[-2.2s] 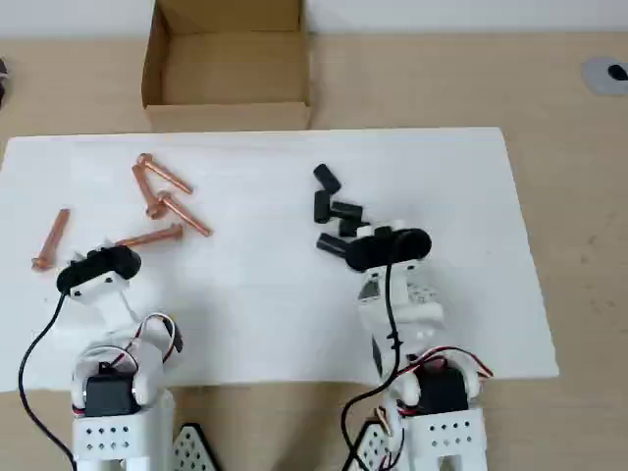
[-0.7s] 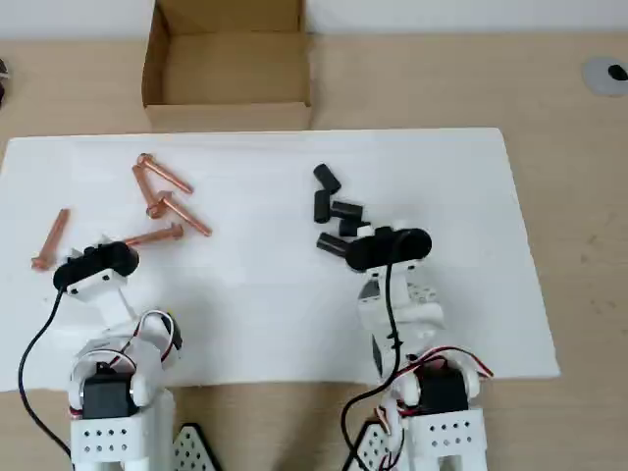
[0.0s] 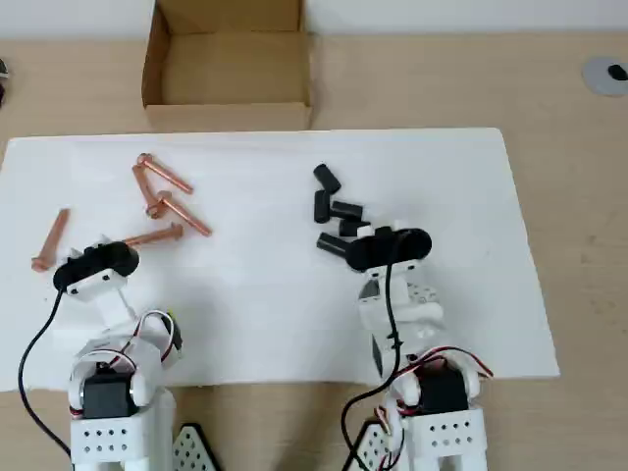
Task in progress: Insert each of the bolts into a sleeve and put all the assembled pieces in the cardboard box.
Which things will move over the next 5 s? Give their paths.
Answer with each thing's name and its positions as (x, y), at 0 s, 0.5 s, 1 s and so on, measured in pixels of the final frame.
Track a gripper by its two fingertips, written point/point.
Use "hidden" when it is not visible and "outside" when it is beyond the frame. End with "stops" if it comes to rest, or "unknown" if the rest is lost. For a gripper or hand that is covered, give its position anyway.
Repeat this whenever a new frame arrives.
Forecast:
left gripper: (170, 313)/(160, 318) (170, 313)/(160, 318) (170, 313)/(160, 318) (170, 313)/(160, 318) (170, 313)/(160, 318) (170, 313)/(160, 318) (170, 313)/(160, 318) (156, 288)/(141, 296) (136, 237)/(111, 257) (130, 210)/(98, 237) (138, 225)/(106, 248)
right gripper: (371, 277)/(383, 274) (371, 277)/(383, 274) (371, 277)/(383, 274) (371, 277)/(383, 274) (371, 277)/(383, 274) (371, 277)/(383, 274) (371, 277)/(383, 274) (375, 276)/(392, 270) (395, 232)/(420, 215) (389, 204)/(417, 179) (351, 228)/(379, 200)

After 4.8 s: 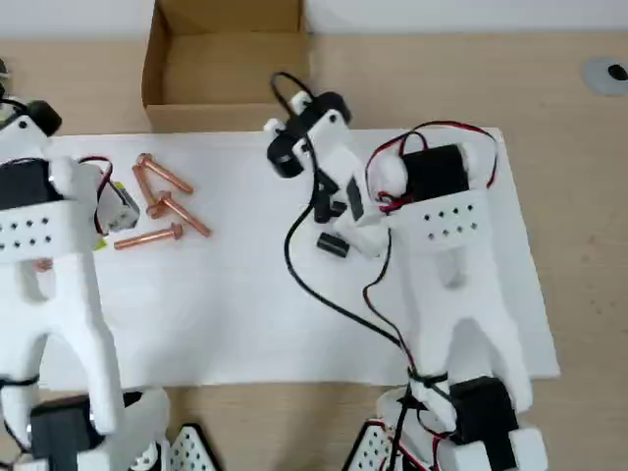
left gripper: (135, 218)/(104, 245) (141, 235)/(110, 252) (140, 252)/(110, 263) (148, 254)/(122, 266) (168, 242)/(144, 255) (150, 235)/(130, 252) stops
right gripper: (353, 232)/(381, 204) (348, 222)/(376, 194) (340, 216)/(368, 191) (327, 240)/(346, 211) (336, 255)/(347, 222) (334, 255)/(340, 220) (329, 244)/(337, 211) (330, 245)/(342, 213) (329, 255)/(342, 224) (328, 258)/(342, 228) (328, 256)/(338, 234)

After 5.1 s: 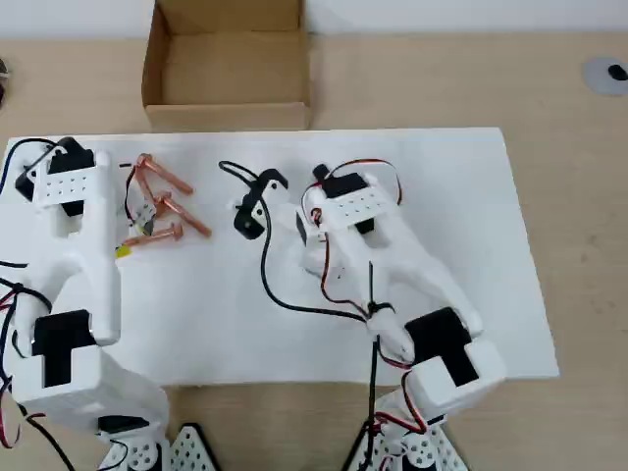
copper bolt: (149, 236) (149, 236) (149, 236) (149, 239) (149, 241) (149, 237) (149, 231) (149, 224) (148, 220) (146, 213) (144, 209)
copper bolt: (165, 174) (165, 174) (165, 174) (165, 174) (165, 174) (165, 174) (165, 174) (165, 174) (165, 173) (167, 170) (175, 162)
left gripper: (149, 235)/(129, 252) (149, 235)/(129, 252) (157, 235)/(137, 250) (163, 235)/(137, 243) (161, 245)/(135, 235) (160, 249)/(139, 228) (162, 245)/(146, 221) (165, 241)/(153, 214) (167, 238)/(154, 211) (168, 224)/(154, 201) (166, 209)/(153, 193)
right gripper: (328, 255)/(338, 235) (332, 250)/(341, 234) (344, 245)/(355, 231) (348, 245)/(361, 231) stops

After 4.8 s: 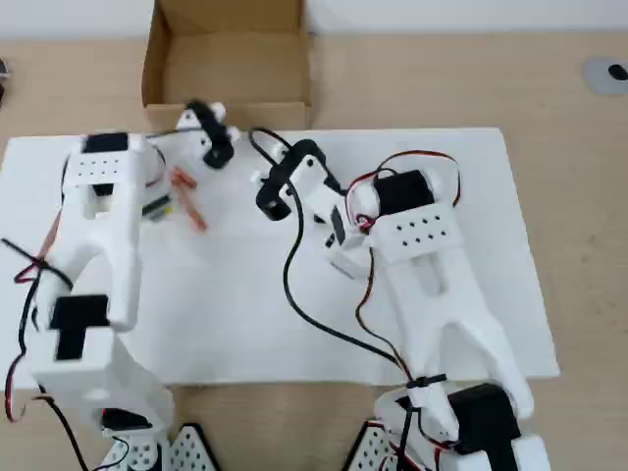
copper bolt: (144, 209) (144, 208) (144, 208) (144, 208) (145, 208) (142, 204) (137, 198) (134, 212) (131, 225) (140, 231) (169, 225)
copper bolt: (170, 166) (182, 156) (188, 152) stops
black sleeve: hidden hidden hidden hidden hidden hidden hidden hidden hidden (337, 257) (289, 271)
left gripper: (168, 211)/(154, 192) (163, 205)/(151, 194) (161, 205)/(150, 195) (162, 207)/(152, 196) (163, 209)/(154, 197) (158, 204)/(150, 194) (149, 193)/(140, 187) (139, 200)/(127, 200) (130, 206)/(115, 212) (135, 207)/(119, 217) (164, 201)/(149, 212)
right gripper: (349, 248)/(362, 235) (349, 248)/(362, 235) (349, 249)/(362, 235) (348, 249)/(361, 236) (348, 250)/(360, 236) (341, 248)/(354, 234) (331, 243)/(343, 230) (339, 250)/(353, 236) (347, 257)/(363, 242) (332, 266)/(349, 251) (283, 280)/(300, 265)

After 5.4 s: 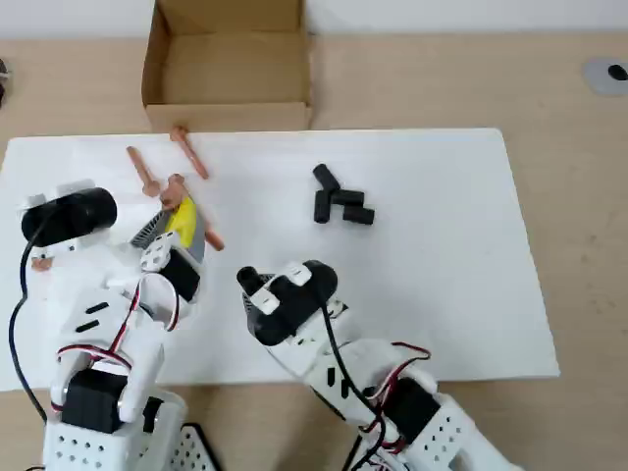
copper bolt: (191, 221) (200, 233) (208, 246) (215, 255) (217, 252) (219, 248) (223, 241) (227, 236) (226, 241) (225, 246) (228, 249)
left gripper: (187, 196)/(173, 207) (198, 211)/(182, 220) (208, 226)/(191, 234) (217, 238)/(198, 244) (218, 233)/(199, 240) (221, 228)/(201, 234) (226, 221)/(205, 227) (230, 216)/(208, 221) (228, 221)/(207, 226) (227, 228)/(206, 232) (230, 231)/(210, 236)
right gripper: (244, 290)/(261, 277) (245, 291)/(261, 277) (245, 291)/(262, 277) (245, 291)/(262, 276) (243, 287)/(261, 271) (242, 284)/(260, 268) stops

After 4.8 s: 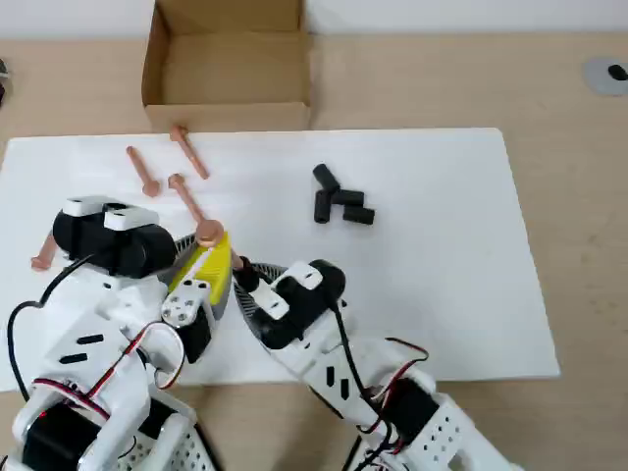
copper bolt: (225, 249) (232, 247) (230, 237) (229, 252) (239, 257) (247, 263) (252, 256) (246, 201) (242, 168) hidden hidden
black sleeve: (246, 274) (248, 274) (246, 273) (246, 270) (247, 270) (251, 268) (253, 256) (248, 202) (244, 170) hidden hidden
left gripper: (226, 233)/(205, 236) (235, 228)/(214, 233) (231, 216)/(211, 221) (232, 241)/(212, 244) (244, 252)/(226, 252) (216, 218)/(185, 222) (184, 191)/(144, 200) (140, 195)/(105, 212) (114, 200)/(84, 222) (117, 207)/(89, 228) (121, 214)/(94, 235)
right gripper: (237, 283)/(256, 265) (239, 283)/(258, 265) (237, 283)/(256, 265) (238, 279)/(255, 261) (240, 278)/(256, 260) (242, 275)/(259, 256) (243, 262)/(261, 243) (239, 210)/(257, 192) (237, 160)/(254, 145) (238, 114)/(255, 102) (240, 69)/(255, 60)

